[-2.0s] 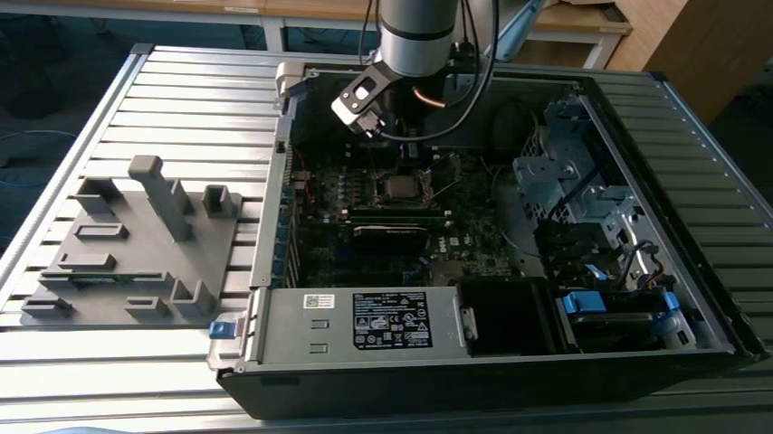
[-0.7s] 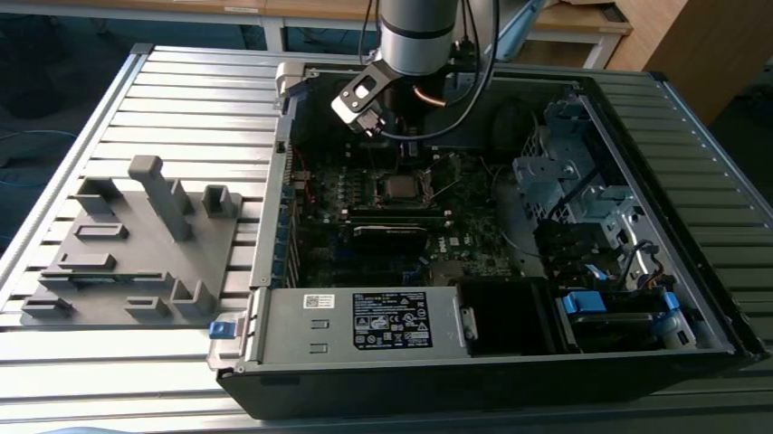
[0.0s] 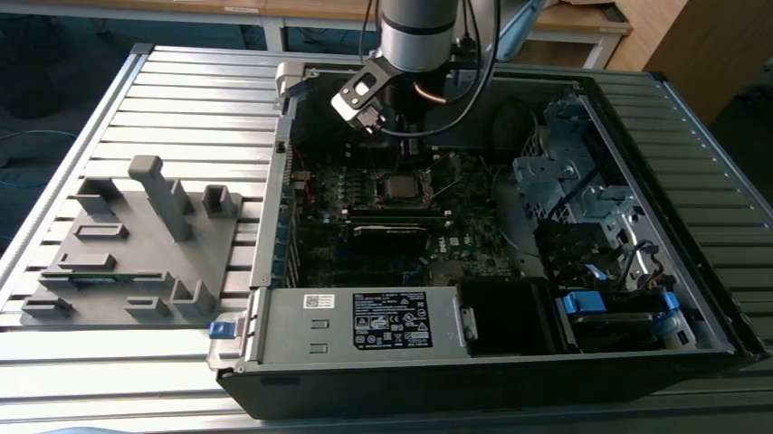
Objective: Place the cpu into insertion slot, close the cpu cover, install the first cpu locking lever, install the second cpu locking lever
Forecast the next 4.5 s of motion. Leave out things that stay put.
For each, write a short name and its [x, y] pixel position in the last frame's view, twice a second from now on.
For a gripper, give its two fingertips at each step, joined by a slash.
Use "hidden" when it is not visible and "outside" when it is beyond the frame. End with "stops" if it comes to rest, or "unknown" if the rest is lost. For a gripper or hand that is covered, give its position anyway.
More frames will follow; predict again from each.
gripper: [407, 170]/[407, 170] [408, 167]/[408, 167] [408, 165]/[408, 164] [408, 162]/[408, 162] [409, 160]/[409, 160] [409, 160]/[409, 160] [413, 160]/[413, 160] stops

